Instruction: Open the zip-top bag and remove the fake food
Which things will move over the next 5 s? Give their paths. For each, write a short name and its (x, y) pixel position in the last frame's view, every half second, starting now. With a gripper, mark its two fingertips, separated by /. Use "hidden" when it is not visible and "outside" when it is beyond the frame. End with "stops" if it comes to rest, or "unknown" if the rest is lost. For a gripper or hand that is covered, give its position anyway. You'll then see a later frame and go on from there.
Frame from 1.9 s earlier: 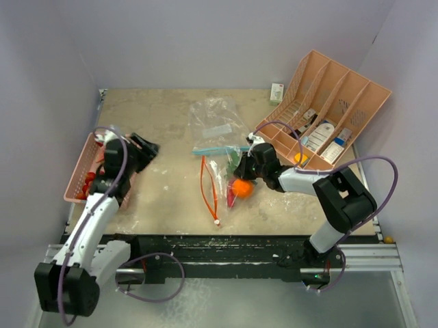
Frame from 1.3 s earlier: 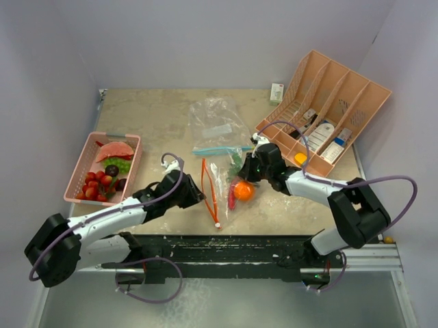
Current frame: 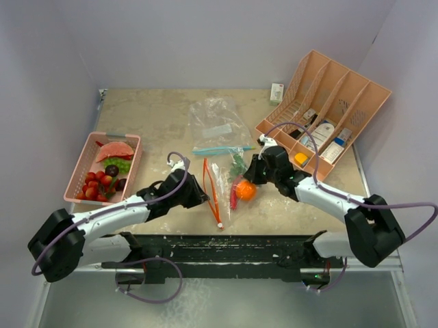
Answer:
clear bag with orange zipper: (229, 187) (231, 189) (232, 191) (237, 191) (239, 191) (237, 193) (233, 190) stops
red chili pepper: (234, 193) (230, 194) (226, 195) (229, 196) (229, 198) (219, 192) (186, 180) (143, 170) (127, 167) (121, 165) (116, 163)
fake orange: (246, 190) (241, 195) (239, 198) (246, 202) (248, 204) (243, 206) (237, 202) stops
leafy sprig with red berries: (237, 172) (237, 175) (237, 177) (242, 180) (245, 181) (241, 182) (239, 180) stops
slender green vegetable: (241, 165) (242, 168) (242, 169) (245, 170) (248, 172) (246, 172) stops
robot's left gripper: (206, 199)/(208, 198) (213, 194)/(215, 194) (215, 196)/(223, 194) (220, 197)/(234, 195) (229, 199)/(233, 200) (222, 192)/(227, 193) (179, 188)/(184, 188) (141, 165)/(147, 163) (117, 156)/(122, 153) (115, 163)/(129, 148) (147, 160)/(160, 151)
robot's right gripper: (244, 175)/(245, 175) (249, 179)/(249, 179) (248, 189)/(248, 189) stops

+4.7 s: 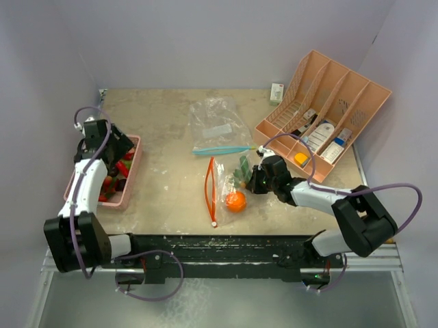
clear bag with orange zipper: (231, 189) (231, 189) (230, 189) (233, 189) (234, 189) (234, 190) (236, 192) (236, 195) (239, 198) (241, 202) (244, 203)
fake orange: (235, 201) (235, 201) (235, 200) (238, 200) (239, 201) (241, 201) (242, 206) (239, 215) (241, 216) (244, 216) (249, 215)
slender green vegetable: (246, 170) (245, 169) (243, 168) (243, 168) (243, 168) (243, 169) (241, 171) (238, 175) (238, 178) (237, 181) (235, 182)
robot's left gripper: (120, 158)/(133, 145) (165, 179)/(177, 173) (198, 208)/(211, 204) (212, 199)/(217, 198) (207, 195)/(209, 195) (218, 195)/(218, 195) (226, 196)/(238, 196) (228, 201)/(244, 201) (232, 206)/(250, 209) (233, 214)/(251, 218) (234, 215)/(253, 221)
robot's right gripper: (246, 187)/(246, 187) (245, 187)/(245, 187) (243, 187)/(243, 187) (244, 187)/(244, 187) (244, 187)/(244, 187) (244, 185)/(244, 185) (241, 193)/(241, 193) stops

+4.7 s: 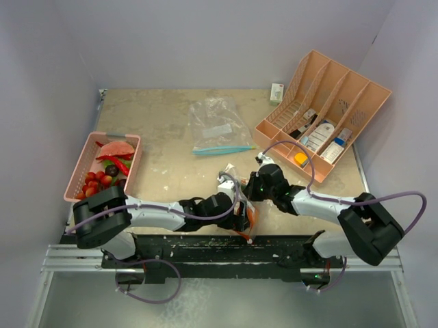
clear bag with orange zipper: (242, 203) (245, 203) (247, 203) (247, 203) (243, 204) (236, 207) stops
fake orange: (245, 217) (252, 214) (256, 213) (256, 213) (250, 216) (235, 219) (205, 191) (154, 163) (118, 157) (96, 163) (95, 163)
leafy sprig with red berries: (236, 187) (233, 186) (231, 186) (230, 186) (228, 187) (225, 189) stops
slender green vegetable: (237, 182) (234, 181) (233, 181) (233, 182) (232, 181) (228, 183) stops
robot's left gripper: (232, 219)/(250, 224) (236, 212)/(256, 217) (246, 209)/(264, 216) (248, 209)/(267, 214) (244, 212)/(260, 217) (224, 221)/(240, 229) (199, 199)/(217, 204) (138, 161)/(160, 156) (105, 157)/(122, 146) (88, 171)/(101, 155) (85, 175)/(96, 156)

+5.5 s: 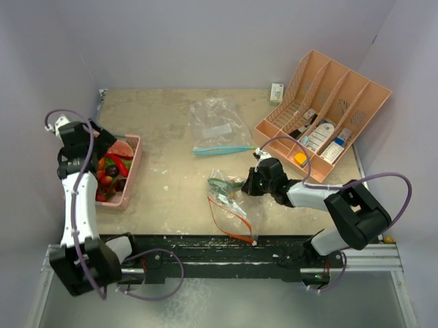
clear bag with orange zipper: (233, 207) (233, 207) (233, 207) (231, 204) (229, 200) (227, 197) (225, 193) (223, 190) (221, 186) (219, 183) (217, 179)
leafy sprig with red berries: (224, 191) (223, 192) (222, 193) (221, 190) (220, 186) (219, 183) (218, 180) (216, 177) (215, 173) (214, 170) (213, 167)
slender green vegetable: (226, 184) (226, 184) (225, 184) (224, 180) (224, 177) (223, 174) (222, 170) (222, 167) (221, 164) (220, 160) (219, 157)
robot's left gripper: (94, 155)/(110, 137) (137, 160)/(153, 152) (175, 184)/(191, 180) (161, 181)/(178, 174) (159, 184)/(176, 177) (177, 200)/(189, 195) (194, 198)/(199, 195) (202, 184)/(203, 183) (205, 181)/(205, 181) stops
robot's right gripper: (242, 189)/(242, 189) (244, 183)/(244, 183) (221, 185)/(235, 180) (217, 211)/(224, 205) (205, 193)/(205, 193) (199, 163)/(208, 161) (226, 152)/(226, 152) (229, 164)/(229, 164) (233, 147)/(247, 146) (225, 152)/(232, 149) (227, 155)/(231, 153)

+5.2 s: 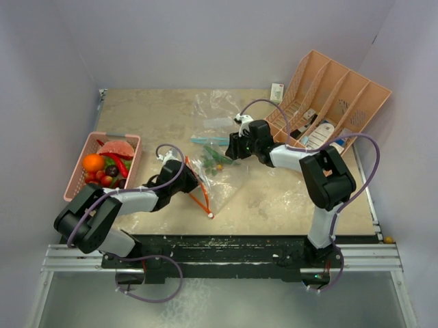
clear bag with orange zipper: (216, 178) (217, 179) (219, 180) (220, 182) (222, 183) (223, 183) (224, 186) stops
leafy sprig with red berries: (213, 165) (214, 170) (216, 175) (217, 180) (219, 185) (216, 188) (204, 193) (193, 196) (189, 206) (187, 213) (188, 217)
slender green vegetable: (219, 155) (222, 158) (225, 161) (228, 163) (231, 166) (232, 167) (231, 173) (232, 178) (232, 181) stops
robot's left gripper: (203, 179)/(204, 178) (202, 180)/(203, 180) (202, 180)/(205, 177) (202, 181)/(212, 174) (207, 185)/(219, 182) (208, 186)/(208, 186) (198, 186)/(198, 186) (177, 175)/(177, 175) (148, 151)/(156, 149) (178, 198)/(198, 195) (181, 205)/(198, 204)
robot's right gripper: (226, 154)/(234, 151) (227, 157)/(228, 157) (233, 148)/(233, 148) (236, 165)/(236, 165) (235, 168)/(235, 168) (236, 165)/(236, 165) (242, 165)/(242, 165) (247, 167)/(247, 167) stops

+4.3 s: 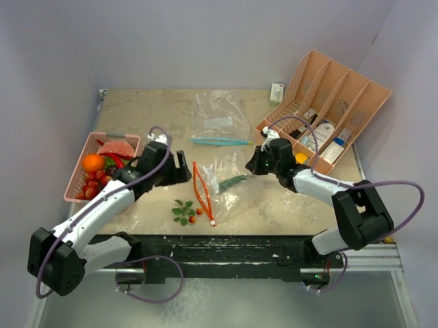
leafy sprig with red berries: (187, 213) (187, 215) (189, 220) (190, 221) (192, 222) (190, 226) (174, 210) (142, 163) (123, 144) (115, 151) (112, 155)
robot's left gripper: (171, 178)/(189, 175) (177, 208)/(197, 207) (181, 204)/(195, 204) (175, 210)/(197, 211) (180, 217)/(196, 217) (189, 212)/(189, 212) (182, 194)/(182, 194) (134, 139)/(134, 139) (102, 136)/(108, 131) (143, 144)/(159, 137) (182, 191)/(187, 190)

